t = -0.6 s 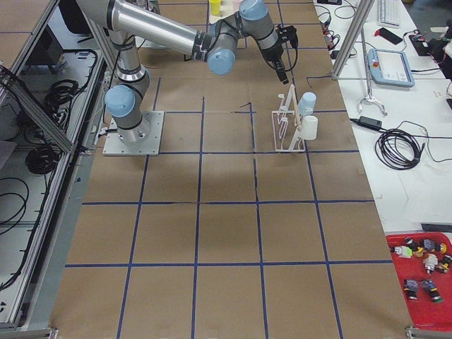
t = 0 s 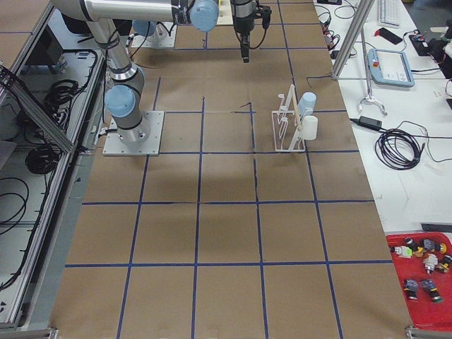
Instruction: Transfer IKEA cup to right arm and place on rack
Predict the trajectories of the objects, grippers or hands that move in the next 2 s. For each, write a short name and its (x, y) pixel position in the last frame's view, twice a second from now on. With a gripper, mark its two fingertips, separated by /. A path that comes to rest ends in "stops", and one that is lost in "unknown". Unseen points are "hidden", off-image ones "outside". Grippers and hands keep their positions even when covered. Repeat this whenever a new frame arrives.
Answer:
robot's right gripper: (250, 48)/(249, 63) (233, 40)/(233, 54) stops

